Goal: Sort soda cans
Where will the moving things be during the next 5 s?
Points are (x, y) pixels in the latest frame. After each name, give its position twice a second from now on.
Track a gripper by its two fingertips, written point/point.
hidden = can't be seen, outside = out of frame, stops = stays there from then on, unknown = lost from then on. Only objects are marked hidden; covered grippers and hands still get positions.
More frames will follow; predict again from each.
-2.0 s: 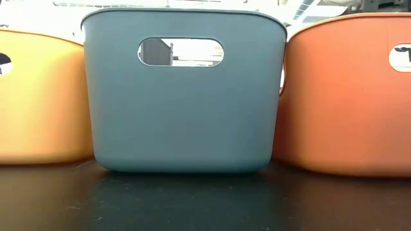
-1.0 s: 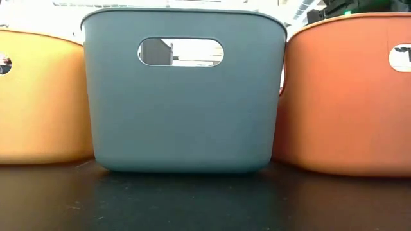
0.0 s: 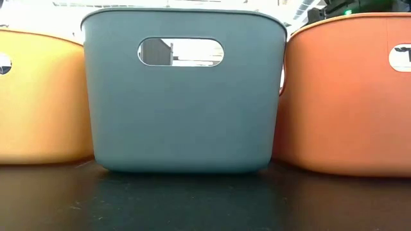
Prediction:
left gripper: outside outside (180, 42)/(167, 51) (167, 53)/(153, 62) (150, 67)/(136, 74) (132, 83)/(117, 89) (122, 94)/(106, 98) stops
right gripper: (315, 71)/(331, 74) (315, 67)/(331, 71) (301, 75)/(317, 79) (302, 78)/(318, 81) (306, 80)/(322, 83) (308, 90)/(324, 93) (307, 105)/(323, 108) (305, 113)/(321, 117) (304, 116)/(320, 119) (302, 119)/(318, 122) (302, 122)/(318, 125)

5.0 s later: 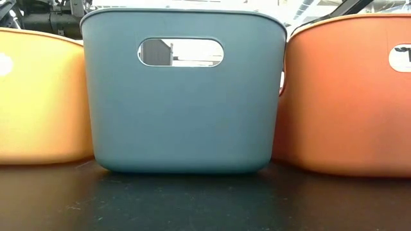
red and silver soda can: hidden hidden hidden hidden hidden hidden hidden hidden hidden (132, 31) (141, 31)
left gripper: (122, 96)/(106, 99) (122, 96)/(106, 99) (122, 96)/(106, 99) (122, 96)/(106, 99) (122, 96)/(106, 99) (122, 96)/(106, 99) (122, 93)/(107, 96) (123, 85)/(109, 89) (128, 62)/(115, 70) (133, 38)/(121, 50) (143, 28)/(130, 42)
right gripper: (302, 122)/(318, 125) (301, 123)/(316, 126) (300, 124)/(314, 127) (299, 125)/(311, 128) (300, 106)/(313, 109) (302, 87)/(314, 90) (280, 54)/(294, 58) (249, 24)/(263, 29) (202, 25)/(215, 31) (156, 26)/(168, 33) (149, 22)/(161, 31)

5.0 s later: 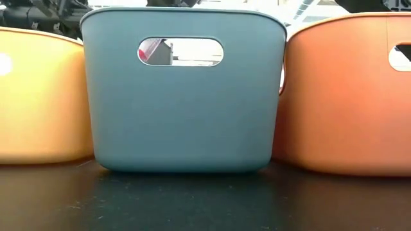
red and silver soda can: (141, 31) (141, 31) hidden hidden hidden (101, 28) (101, 46) (101, 63) (99, 98) (98, 105) (98, 107)
teal plastic bin: (184, 90) (184, 90) (184, 90) (198, 90) (212, 91) (227, 91) stops
red-orange plastic bin: (348, 96) (348, 96) (348, 96) (356, 97) (364, 98) (372, 99) stops
left gripper: (143, 28)/(130, 42) (139, 26)/(126, 41) (122, 21)/(109, 39) (108, 18)/(97, 38) (95, 16)/(85, 37) (81, 13)/(73, 36) (87, 8)/(77, 34) (94, 2)/(80, 33) (98, 0)/(82, 33) stops
right gripper: (149, 22)/(161, 31) (145, 21)/(156, 30) (123, 16)/(136, 27) (113, 13)/(128, 27) (102, 10)/(119, 27) (92, 8)/(110, 27) (89, 29)/(106, 46) (86, 49)/(101, 64) (89, 87)/(105, 98) (88, 95)/(105, 105) (87, 89)/(101, 101)

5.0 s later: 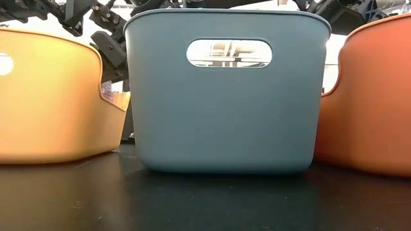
left gripper: (98, 0)/(82, 36) (98, 0)/(82, 36) (98, 1)/(82, 37) (98, 3)/(81, 38) (97, 5)/(81, 39) (97, 7)/(81, 41) (98, 8)/(81, 41) (100, 12)/(81, 42) (101, 16)/(82, 42) stops
right gripper: (87, 89)/(101, 101) (87, 92)/(101, 103) (79, 82)/(99, 95) (84, 57)/(110, 73) (103, 33)/(131, 50) (136, 27)/(158, 45) (188, 35)/(211, 47) (244, 67)/(269, 71) (269, 90)/(295, 90) (272, 108)/(298, 108) (273, 122)/(297, 122)

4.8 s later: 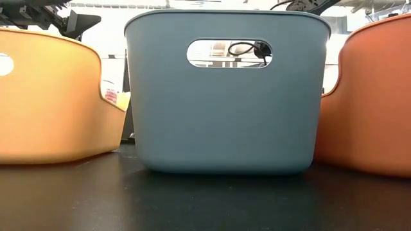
right gripper: (273, 122)/(299, 122) (273, 121)/(295, 121) (272, 107)/(291, 108) (255, 47)/(263, 52) (247, 32)/(250, 40) (245, 68)/(249, 74) (242, 88)/(249, 91) (238, 74)/(244, 77) (228, 50)/(231, 60) (213, 52)/(223, 60) (209, 85)/(228, 87)

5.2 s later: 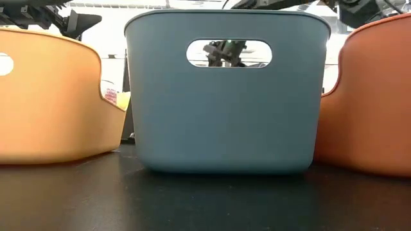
right gripper: (209, 98)/(231, 99) (209, 108)/(232, 109) (209, 117)/(232, 118) (209, 125)/(232, 125) (209, 125)/(232, 125) (209, 125)/(230, 125) (210, 124)/(228, 124) (210, 122)/(228, 122) (208, 110)/(226, 111) (205, 78)/(222, 81) (202, 37)/(217, 43)

